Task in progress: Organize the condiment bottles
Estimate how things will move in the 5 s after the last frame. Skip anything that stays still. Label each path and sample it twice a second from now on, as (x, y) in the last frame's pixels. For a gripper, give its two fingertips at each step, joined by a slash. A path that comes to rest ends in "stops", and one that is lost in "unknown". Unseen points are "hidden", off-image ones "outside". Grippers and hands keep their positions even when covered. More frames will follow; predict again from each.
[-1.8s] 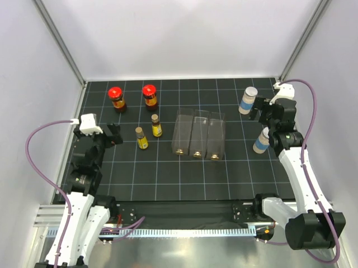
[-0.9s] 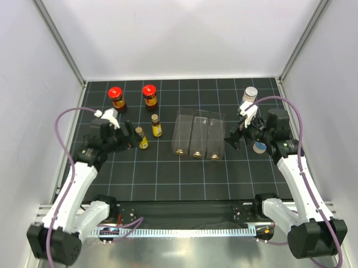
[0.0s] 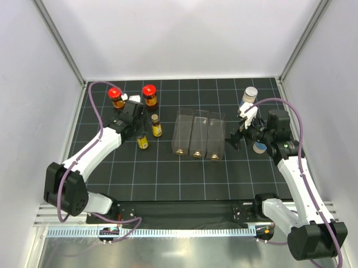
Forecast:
small yellow-label bottle: (142, 138) (147, 135) (151, 131) (170, 118) (181, 112) (183, 114) stops
robot's left gripper: (136, 131)/(146, 130) (139, 131)/(143, 131) (146, 124)/(151, 124) (171, 106)/(175, 107) (181, 100)/(185, 101) (182, 105)/(186, 106) (181, 105)/(189, 107) (177, 100)/(192, 105) (153, 108)/(171, 111) (143, 117)/(161, 116) (149, 117)/(162, 117)

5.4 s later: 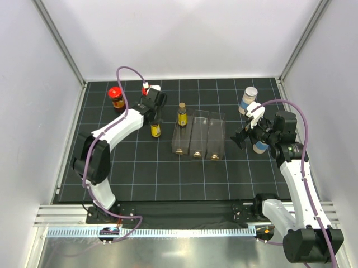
small yellow-label bottle: (156, 126) (162, 126) (171, 125) (179, 125) (181, 128) stops
robot's left gripper: (153, 119)/(158, 119) (156, 116)/(161, 116) (170, 113)/(175, 114) (179, 116)/(184, 117) (180, 121)/(185, 122) (176, 119)/(192, 122) (152, 105)/(173, 110) (123, 126)/(145, 129) (116, 124)/(139, 127) stops
robot's right gripper: (231, 136)/(246, 122) (231, 137)/(246, 122) (231, 137)/(246, 123) (232, 137)/(246, 123) (232, 137)/(246, 123) (232, 136)/(246, 122) (234, 130)/(249, 118) (248, 99)/(268, 97) (243, 92)/(261, 93) (243, 97)/(253, 97) (245, 93)/(256, 91)

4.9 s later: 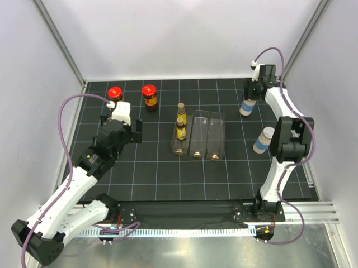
white shaker with blue label: (249, 102) (235, 93) (207, 111) (204, 116) (203, 117) stops
robot's right gripper: (243, 98)/(255, 97) (220, 89)/(230, 82) (201, 110)/(209, 104) (199, 115)/(207, 108) (198, 116)/(205, 110) (198, 117)/(205, 111) (195, 118)/(206, 109) (202, 107)/(214, 92) (247, 128)/(264, 118) (261, 139)/(279, 134) (260, 138)/(273, 134)

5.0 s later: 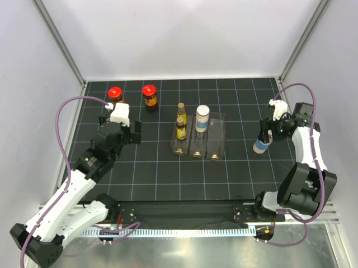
white shaker with blue label: (265, 140) (262, 140) (227, 125) (208, 130) (202, 131) stops
robot's left gripper: (116, 124)/(138, 127) (116, 124)/(138, 127) (116, 124)/(138, 127) (116, 124)/(138, 127) (116, 124)/(138, 127) (115, 124)/(138, 127) (116, 124)/(138, 128) (117, 125)/(139, 128) (126, 119)/(146, 118) (139, 102)/(155, 97) (140, 96)/(156, 92)
robot's right gripper: (259, 138)/(274, 134) (259, 137)/(270, 133) (225, 126)/(232, 116) (204, 129)/(210, 120) (198, 130)/(203, 121) (196, 132)/(202, 123) (196, 134)/(203, 122) (200, 126)/(209, 111) (228, 132)/(243, 120) (231, 131)/(246, 120) (231, 131)/(246, 120)

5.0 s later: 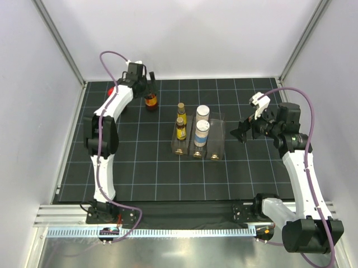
red-lidded sauce jar: (150, 98) (150, 98) (150, 98) (150, 108) (174, 107) (209, 112) (223, 115) (222, 117) (221, 118) (219, 121) (218, 123)
robot's left gripper: (140, 96)/(156, 92) (141, 96)/(158, 93) (145, 97)/(157, 97) (139, 108)/(152, 108) (167, 105)/(181, 109) (206, 105)/(219, 112) (218, 109)/(231, 116) (219, 111)/(231, 118) (217, 112)/(229, 119) (216, 113)/(226, 120) (214, 117)/(226, 124)
robot's right gripper: (231, 131)/(246, 120) (231, 131)/(246, 120) (231, 131)/(246, 120) (231, 131)/(246, 120) (235, 129)/(251, 119) (246, 121)/(265, 116) (255, 117)/(277, 115) stops

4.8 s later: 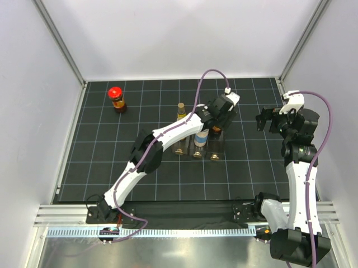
red-lidded sauce jar: (117, 100) (117, 100) (117, 100) (117, 100) (117, 100) (117, 100) (118, 100) (128, 107) (152, 113) (183, 129) (208, 135)
robot's left gripper: (215, 117)/(225, 124) (217, 108)/(232, 117) (218, 90)/(235, 99) (150, 98)/(168, 98) (114, 108)/(129, 99) (112, 102)/(126, 93) (112, 99)/(123, 94) (120, 106)/(131, 102) (145, 108)/(158, 106) (176, 124)/(189, 127) (212, 130)/(224, 137)
robot's right gripper: (257, 116)/(279, 115) (257, 116)/(279, 115) (251, 120)/(271, 115) (242, 128)/(258, 119) (242, 128)/(258, 119) (242, 128)/(258, 119) (242, 128)/(258, 119) (242, 128)/(258, 119) (242, 128)/(258, 118) (242, 128)/(258, 119) (244, 126)/(262, 118)

